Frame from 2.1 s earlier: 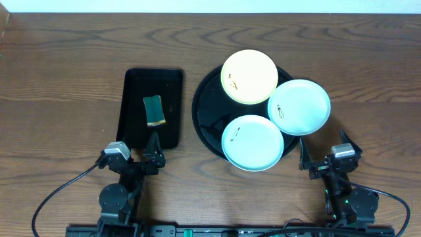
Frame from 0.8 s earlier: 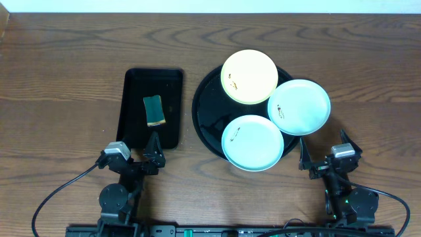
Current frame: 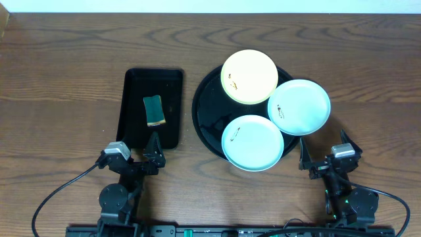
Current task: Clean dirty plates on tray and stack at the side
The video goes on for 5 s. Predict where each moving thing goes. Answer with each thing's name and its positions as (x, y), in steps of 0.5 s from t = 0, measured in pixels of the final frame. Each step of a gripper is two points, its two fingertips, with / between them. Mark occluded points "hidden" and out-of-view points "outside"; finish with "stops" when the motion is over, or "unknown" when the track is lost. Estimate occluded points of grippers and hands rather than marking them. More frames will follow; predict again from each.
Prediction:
light blue plate: (253, 143) (253, 143) (253, 143) (253, 143) (253, 143) (253, 143) (252, 142) (248, 138) (243, 134) (241, 132) (241, 132)
robot's left gripper: (129, 136)/(156, 134) (129, 136)/(156, 134) (129, 136)/(156, 134) (129, 136)/(156, 134) (129, 136)/(156, 134) (129, 136)/(156, 134) (129, 136)/(156, 134) (129, 136)/(156, 134) (129, 136)/(156, 134) (129, 142)/(156, 139) (118, 119)/(150, 113)
robot's right gripper: (302, 138)/(339, 131) (302, 138)/(339, 131) (303, 138)/(338, 133) (307, 120)/(342, 121) (290, 127)/(299, 130) (274, 156)/(285, 159) (274, 151)/(282, 155) (276, 141)/(276, 141) (270, 131)/(271, 132) (265, 134)/(275, 136) (266, 136)/(273, 137)

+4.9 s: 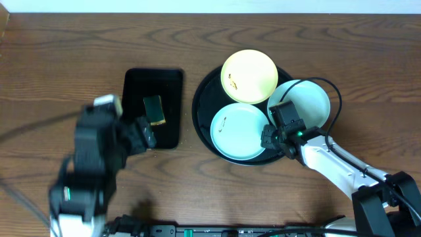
green and yellow sponge: (154, 111) (154, 111) (154, 110) (154, 110) (153, 109) (151, 103) (148, 98) (148, 94) (157, 94) (166, 95) (182, 99)
robot's left gripper: (116, 127)/(148, 122) (133, 107)/(161, 103) (139, 111)/(164, 108) (148, 115)/(160, 114) (148, 103)/(164, 100) (143, 112)/(163, 110) (152, 114)/(154, 114) (141, 88)/(143, 87) (145, 92)/(146, 92) (143, 90)/(144, 90) (185, 97)/(186, 97)

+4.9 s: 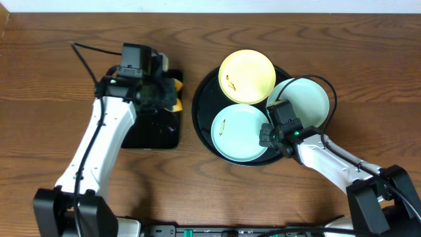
green and yellow sponge: (173, 95) (216, 112) (226, 119) (226, 122) (229, 127) (238, 136) (217, 95) (208, 100) (243, 108) (235, 115) (231, 121)
robot's left gripper: (175, 95)/(176, 95) (221, 112)/(222, 113) (224, 118)/(226, 119) (224, 123)/(226, 124) (228, 127)/(229, 127) (239, 140)/(240, 140) (223, 84)/(224, 85) (209, 100)/(211, 100) (244, 105)/(245, 106) (233, 112)/(234, 113) (230, 119)/(231, 119)

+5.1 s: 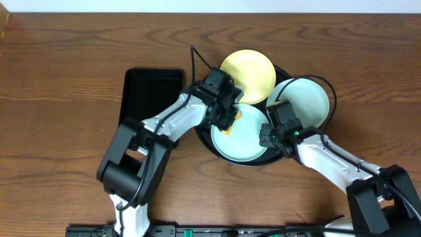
light blue plate: (241, 132) (241, 132) (241, 132) (241, 132) (243, 130) (257, 117) (270, 104) (257, 110) (246, 125) (241, 133) (240, 133)
green and yellow sponge: (230, 122) (232, 134) (205, 106) (168, 110) (153, 118) stops
robot's left gripper: (229, 120)/(230, 121) (234, 134)/(235, 135) (210, 96)/(211, 96) (162, 110)/(164, 110) (143, 117)/(163, 117) (141, 117)/(165, 117) (141, 117)/(165, 117) (141, 117)/(165, 117) (141, 117)/(165, 117) (138, 123)/(166, 123) (144, 126)/(161, 126)
robot's right gripper: (268, 134)/(269, 134) (268, 134)/(269, 134) (267, 134)/(269, 135) (268, 135)/(269, 135) (268, 135)/(268, 135) (281, 116)/(281, 116) (290, 90)/(290, 90) (278, 94)/(278, 94) (273, 115)/(273, 115) (269, 126)/(269, 126) (269, 126)/(269, 126)

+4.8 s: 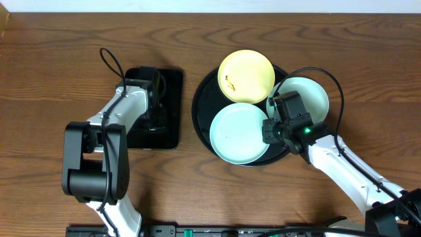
green and yellow sponge: (153, 118) (152, 117) (153, 116) (154, 112) (153, 105) (168, 103) (231, 119) (236, 126) (240, 132) stops
robot's left gripper: (144, 130)/(160, 130) (141, 114)/(166, 114) (147, 111)/(162, 111) (154, 114)/(155, 114) (150, 94)/(151, 94) (170, 95)/(171, 95) (236, 113)/(237, 113) (249, 121)/(250, 121) (236, 126)/(251, 131) (232, 134)/(247, 139) (238, 137)/(240, 138)

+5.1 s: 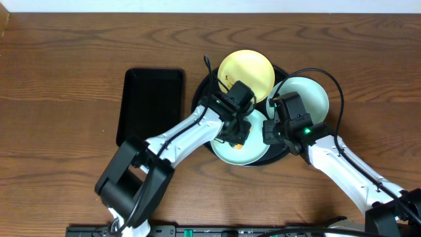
light blue plate: (240, 136) (240, 136) (240, 136) (241, 130) (241, 129) (240, 132) (240, 132) (239, 132) (238, 130) (239, 118) (243, 105)
green and yellow sponge: (240, 136) (235, 128) (217, 113) (196, 105) (197, 107) (207, 109) stops
robot's left gripper: (238, 136)/(240, 137) (234, 133)/(236, 134) (222, 124)/(223, 125) (180, 102)/(182, 103) (199, 112)/(201, 112) (210, 111)/(212, 111) stops
robot's right gripper: (269, 128)/(269, 128) (269, 128)/(269, 128) (269, 127)/(269, 127) (270, 118)/(270, 118) (266, 109)/(266, 109) (269, 122)/(276, 123) (268, 132)/(272, 132) (268, 134)/(268, 134) (267, 125)/(267, 125) (268, 120)/(268, 120) (272, 98)/(272, 98)

